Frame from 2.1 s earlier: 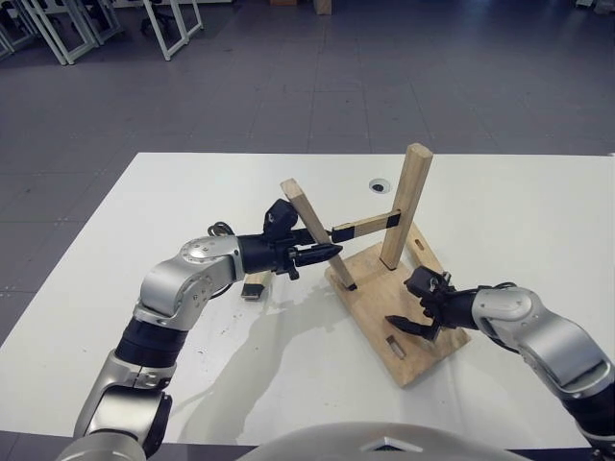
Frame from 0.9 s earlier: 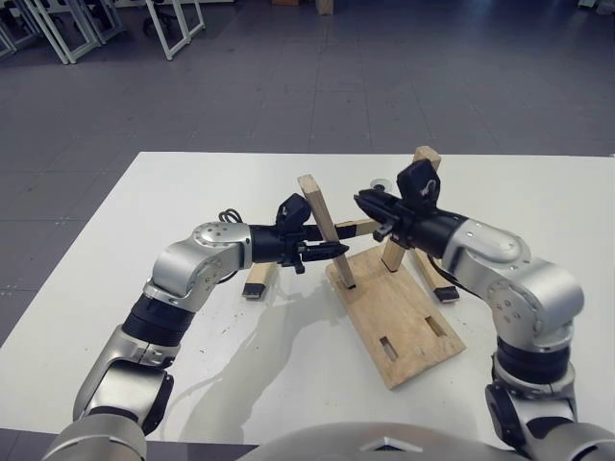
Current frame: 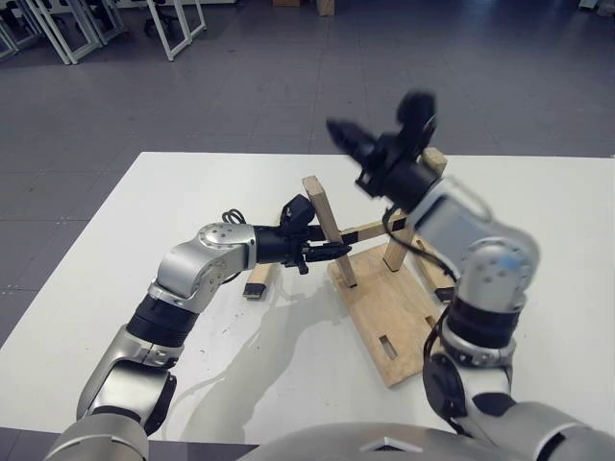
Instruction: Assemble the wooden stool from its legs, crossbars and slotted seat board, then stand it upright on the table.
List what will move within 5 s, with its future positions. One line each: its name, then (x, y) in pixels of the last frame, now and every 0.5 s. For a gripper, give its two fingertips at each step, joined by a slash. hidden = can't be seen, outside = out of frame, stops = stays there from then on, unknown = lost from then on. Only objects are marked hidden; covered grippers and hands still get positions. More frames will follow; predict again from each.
slotted wooden seat board: (394, 310) (395, 308) (385, 311) (373, 314) (375, 312) (371, 309) (367, 306) (365, 306) (366, 312) (379, 294) (379, 294)
wooden stool leg: (330, 232) (330, 232) (319, 232) (311, 229) (321, 223) (322, 217) (321, 213) (321, 212) (328, 217) (348, 198) (348, 197)
wooden stool leg: (414, 209) (415, 208) (407, 209) (402, 214) (413, 216) (415, 215) (414, 214) (412, 214) (418, 221) (436, 205) (438, 204)
wooden crossbar with black ends: (373, 229) (373, 229) (364, 229) (357, 230) (366, 229) (367, 226) (366, 223) (365, 223) (370, 229) (390, 211) (390, 211)
left gripper: (352, 249)/(341, 233) (352, 250)/(341, 234) (341, 250)/(332, 233) (332, 248)/(326, 229) (335, 255)/(330, 230) (329, 231)/(315, 204) (329, 134)/(299, 126) outside (377, 121)/(344, 125) (322, 0)/(288, 0) (283, 155)/(263, 153)
right gripper: (327, 121)/(340, 121) (490, 163)/(500, 160) (429, 222)/(439, 211) (384, 267)/(388, 256) (366, 338)/(364, 309) (370, 348)/(370, 303) (359, 336)/(369, 290) (354, 331)/(366, 283) (354, 336)/(364, 288) (366, 303)/(375, 261) (338, 300)/(353, 261)

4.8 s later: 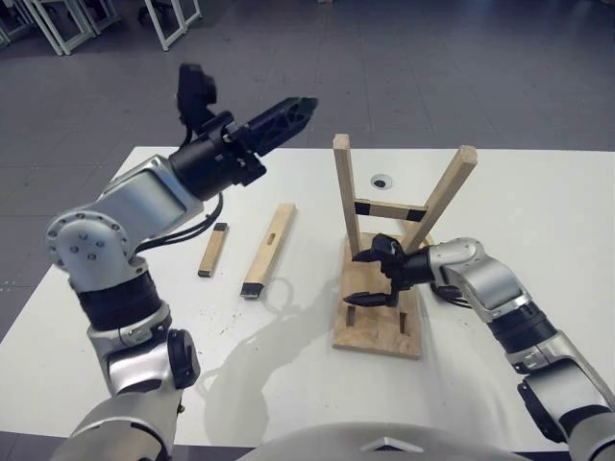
wooden crossbar with black ends: (213, 251) (213, 251) (213, 251) (214, 251) (256, 226) (308, 195) (321, 188) (325, 187) (329, 186) (348, 187) (420, 223)
left gripper: (317, 100)/(303, 98) (233, 237)/(203, 236) (219, 264)/(188, 263) (218, 263)/(199, 262) (257, 247)/(239, 241) (307, 226)/(286, 215) (320, 221)/(299, 210) (323, 220)/(302, 209) (327, 219)/(306, 209) (337, 230)/(311, 214) (302, 213)/(265, 200)
right gripper: (343, 299)/(352, 259) (331, 303)/(356, 264) (326, 297)/(353, 258) (327, 288)/(356, 250) (315, 233)/(338, 209) (301, 166)/(314, 159) (301, 151)/(313, 148) (304, 150)/(317, 147) (308, 148)/(321, 145) (330, 152)/(343, 149) (405, 194)/(416, 191)

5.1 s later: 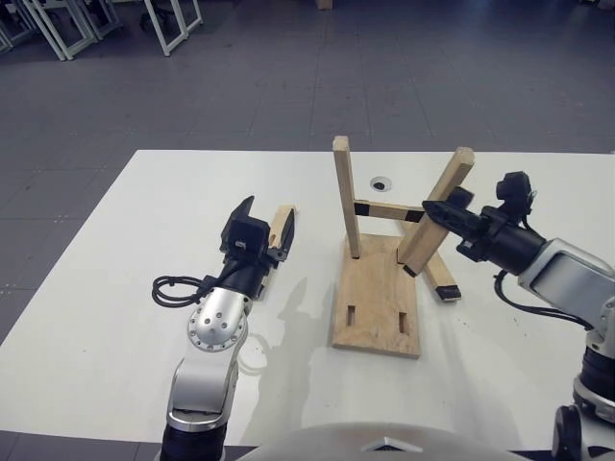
wooden crossbar with black ends: (437, 231) (450, 207) (441, 214) (470, 255) (479, 259) (477, 246) (483, 249) stops
wooden stool leg: (427, 255) (428, 255) (428, 252) (455, 289) (464, 292) (459, 275) (469, 281) stops
left gripper: (293, 208)/(254, 196) (293, 213)/(257, 204) (296, 214)/(259, 205) (297, 225)/(260, 214) (297, 229)/(261, 218) (299, 224)/(262, 213) (300, 224)/(264, 214) (302, 225)/(267, 214) (305, 226)/(269, 216) (306, 226)/(269, 216) (308, 223)/(272, 212)
right gripper: (422, 204)/(433, 201) (442, 203)/(457, 191) (439, 203)/(454, 191) (464, 232)/(482, 231) (473, 235)/(488, 235) (474, 220)/(488, 221) (479, 224)/(496, 223) (474, 209)/(515, 214) (491, 161)/(542, 166) (531, 61)/(590, 66) (510, 124)/(561, 130)

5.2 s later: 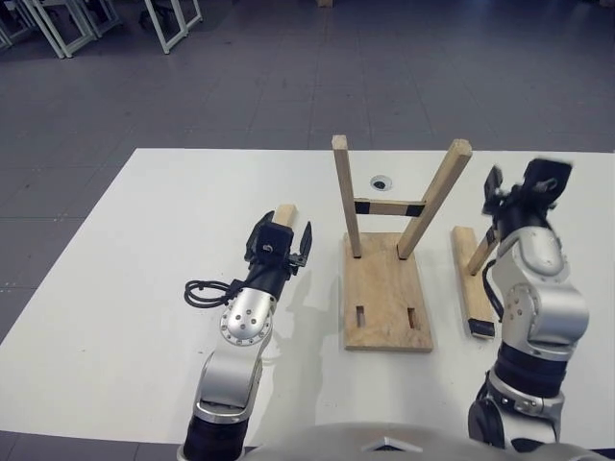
wooden crossbar with black ends: (483, 248) (480, 249) (477, 250) (493, 215) (585, 38) (440, 71) (379, 128) (366, 161) (366, 171) (339, 159) (321, 158)
wooden stool leg: (473, 281) (469, 281) (466, 281) (478, 246) (555, 69) (352, 123) (293, 185) (285, 213) (276, 214) (263, 201) (257, 196)
left gripper: (309, 221)/(274, 210) (306, 224)/(270, 214) (302, 227)/(266, 219) (301, 230)/(268, 221) (311, 231)/(290, 217) (357, 239)/(342, 221) (358, 247)/(340, 227) (323, 225)/(303, 213) (313, 211)/(300, 199) (297, 196)/(285, 186) (288, 191)/(278, 182)
right gripper: (495, 166)/(541, 173) (481, 213)/(520, 216) (467, 261)/(500, 260) (469, 264)/(496, 261) (535, 92)/(557, 94) (391, 191)/(411, 172) (345, 251)/(363, 224) (339, 276)/(355, 245) (340, 280)/(355, 250) (370, 255)/(380, 234) (394, 239)/(403, 224)

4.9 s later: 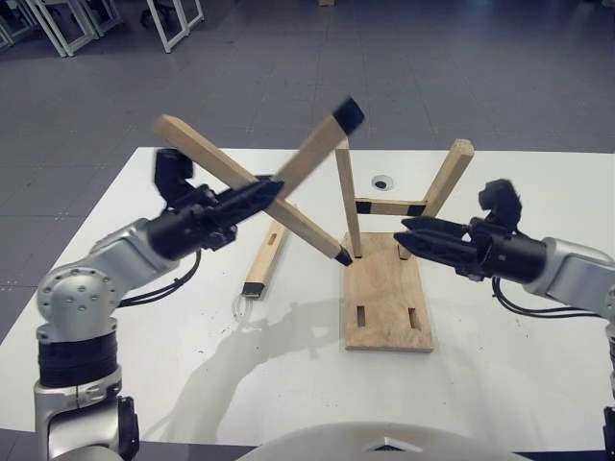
slotted wooden seat board: (385, 290) (384, 289) (383, 289) (383, 289) (386, 294) (387, 303) (384, 311) (381, 298) (377, 290) (374, 284) (370, 279)
wooden stool leg: (347, 198) (347, 197) (346, 196) (348, 195) (358, 197) (365, 202) (363, 207) (355, 199) (346, 194) (338, 192) (329, 189)
wooden stool leg: (433, 200) (433, 199) (433, 198) (435, 199) (445, 205) (454, 215) (454, 222) (443, 208) (433, 199) (423, 194) (412, 188)
wooden crossbar with black ends: (389, 208) (389, 207) (388, 206) (390, 207) (398, 211) (406, 219) (405, 225) (396, 213) (388, 206) (379, 202) (370, 198)
wooden crossbar with black ends: (317, 150) (337, 192) (356, 234) (375, 272) (389, 294) (392, 312) (391, 316) (387, 304) (387, 295) (389, 289) (392, 283)
wooden stool leg: (253, 190) (274, 219) (295, 248) (314, 273) (325, 284) (328, 294) (327, 294) (324, 286) (326, 283) (330, 282) (334, 280)
left gripper: (283, 183)/(274, 176) (304, 219)/(297, 206) (324, 255)/(320, 235) (343, 288)/(342, 263) (353, 307)/(355, 278) (356, 320)/(360, 290) (353, 322)/(359, 293) (351, 311)/(354, 283) (344, 316)/(346, 288) (334, 330)/(335, 301) (323, 344)/(324, 315)
right gripper: (393, 235)/(401, 221) (398, 254)/(412, 238) (403, 272)/(423, 256) (406, 289)/(431, 270) (403, 295)/(428, 272) (401, 298)/(432, 276) (400, 298)/(430, 275) (401, 298)/(430, 275) (399, 299)/(429, 275) (397, 301)/(426, 276) (395, 303)/(424, 278)

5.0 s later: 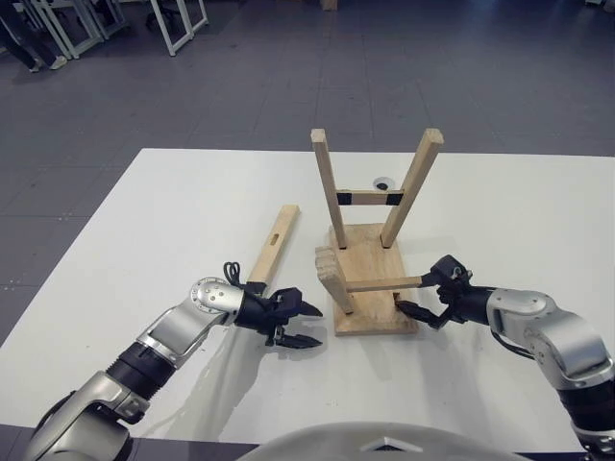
slotted wooden seat board: (370, 279) (376, 267) (381, 255) (381, 249) (378, 243) (374, 236) (374, 236) (377, 240) stops
wooden stool leg: (329, 189) (340, 179) (352, 168) (353, 163) (350, 158) (347, 151) (344, 151) (341, 154) (339, 157) stops
wooden stool leg: (412, 188) (421, 180) (430, 173) (429, 167) (425, 162) (421, 155) (419, 154) (417, 155) stops
wooden crossbar with black ends: (370, 198) (380, 188) (389, 179) (389, 173) (387, 168) (383, 161) (381, 160) (379, 164) (378, 166) stops
wooden crossbar with black ends: (392, 283) (396, 268) (400, 252) (398, 243) (395, 236) (390, 229) (392, 229) (398, 233) (402, 236) stops
wooden stool leg: (334, 280) (340, 262) (345, 243) (345, 233) (343, 226) (340, 220) (342, 221) (347, 227) (352, 233) stops
left gripper: (323, 344)/(324, 315) (326, 252)/(302, 235) (330, 160)/(279, 155) (365, 71)/(306, 70) (400, 0)/(337, 3) (404, 0)/(340, 21) (371, 1)/(316, 25) (313, 4)/(274, 20) (267, 28)/(240, 38) (273, 140)/(241, 145) (279, 252)/(242, 251)
right gripper: (395, 303)/(424, 278) (399, 287)/(433, 269) (404, 271)/(443, 261) (403, 263)/(443, 255) (400, 257)/(440, 248) (396, 250)/(437, 242) (398, 246)/(438, 237) (403, 244)/(443, 234) (410, 241)/(449, 231) (420, 235)/(461, 227) (431, 229)/(473, 223)

